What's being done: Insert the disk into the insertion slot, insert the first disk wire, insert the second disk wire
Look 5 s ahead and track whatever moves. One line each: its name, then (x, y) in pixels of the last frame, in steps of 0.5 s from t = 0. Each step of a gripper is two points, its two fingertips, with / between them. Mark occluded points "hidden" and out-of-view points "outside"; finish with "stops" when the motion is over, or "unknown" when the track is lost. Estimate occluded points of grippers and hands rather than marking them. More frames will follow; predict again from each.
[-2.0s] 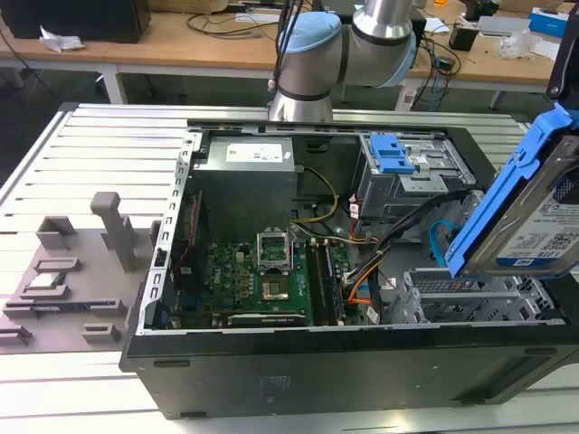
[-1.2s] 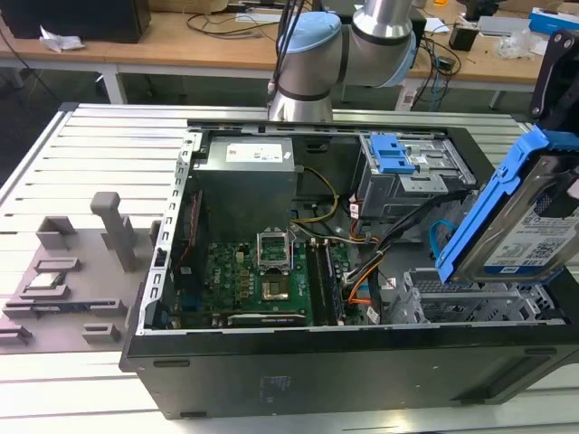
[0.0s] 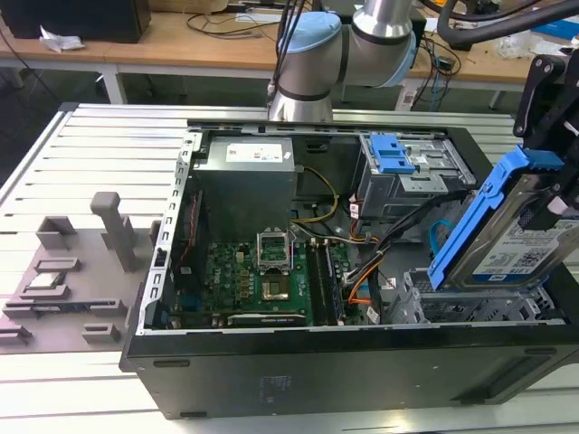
hard disk in blue caddy: (528, 226) (524, 224) (519, 222) (515, 220) (511, 223) (507, 227) (503, 232) (499, 236) (496, 240) (493, 244) (490, 247)
black two-finger gripper: (535, 226)/(531, 216) (530, 224)/(526, 214) (524, 223)/(521, 213) (519, 221)/(516, 211) (515, 224)/(511, 214) (511, 228)/(507, 218) (506, 233)/(503, 223) (502, 237)/(499, 227) (499, 240)/(496, 230) (496, 244)/(493, 234) (493, 248)/(490, 238)

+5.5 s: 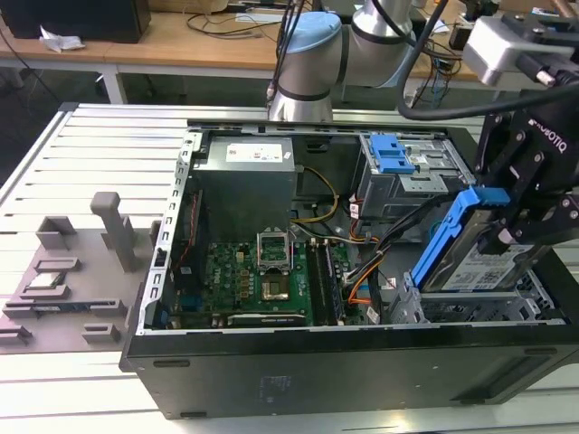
hard disk in blue caddy: (488, 251) (484, 257) (483, 258) (468, 280) (452, 302) stops
black two-finger gripper: (490, 251)/(487, 241) (487, 256)/(483, 246) (486, 257)/(482, 247) (486, 258)/(475, 242) (486, 258)/(468, 238) (481, 249)/(475, 240) (481, 247)/(478, 241) (483, 248)/(479, 241) (492, 243)/(488, 238) (491, 237)/(488, 232) (486, 230)/(482, 224)

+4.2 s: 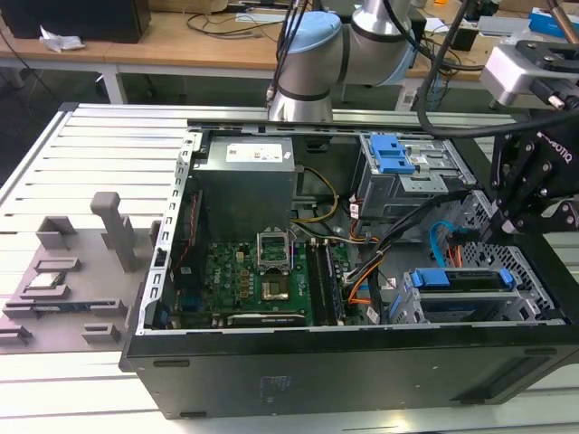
black two-finger gripper: (495, 241)/(491, 236) (489, 234)/(486, 229) (487, 231)/(481, 223) (490, 236)/(477, 220) (485, 238)/(472, 221) (481, 239)/(470, 224) (479, 240)/(470, 228) (477, 241)/(470, 231) (476, 243)/(471, 236) (479, 250)/(475, 243) (483, 258)/(479, 250)

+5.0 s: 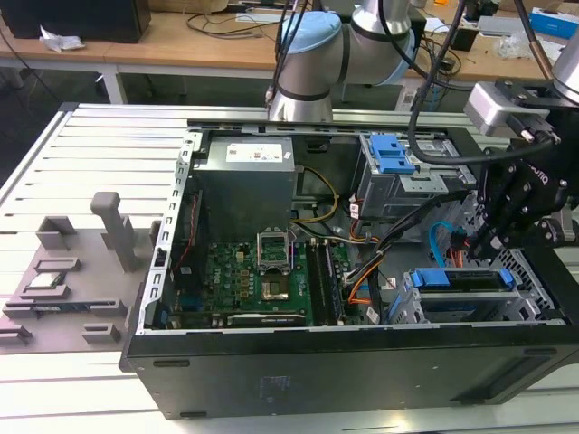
red and orange power cable: (462, 252) (467, 258) (469, 259) stops
black two-finger gripper: (483, 258)/(479, 250) (486, 268)/(482, 261) (488, 273)/(484, 265) (489, 275)/(485, 268) (488, 274)/(483, 267) (487, 275)/(482, 268) (486, 277)/(481, 269) (490, 277)/(482, 264) (498, 260)/(490, 248) (506, 243)/(499, 233) (507, 240)/(501, 232)

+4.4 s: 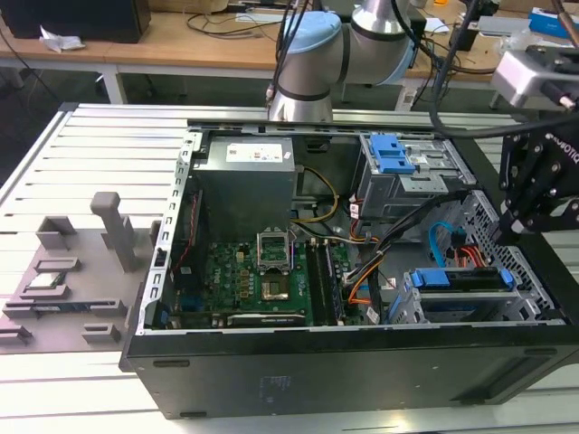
black two-finger gripper: (506, 243)/(498, 233) (507, 241)/(500, 232) (508, 238)/(502, 231) (509, 237)/(503, 230) (511, 240)/(500, 227) (509, 242)/(496, 224) (504, 242)/(489, 221) (489, 237)/(474, 218) (470, 244)/(458, 225) (463, 243)/(458, 233) (465, 253)/(461, 246)

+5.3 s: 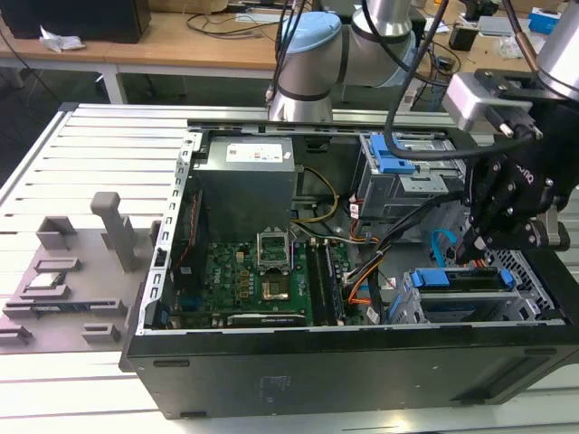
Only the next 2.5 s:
black two-finger gripper: (467, 261)/(463, 254) (469, 267)/(465, 260) (471, 272)/(467, 264) (473, 273)/(470, 266) stops

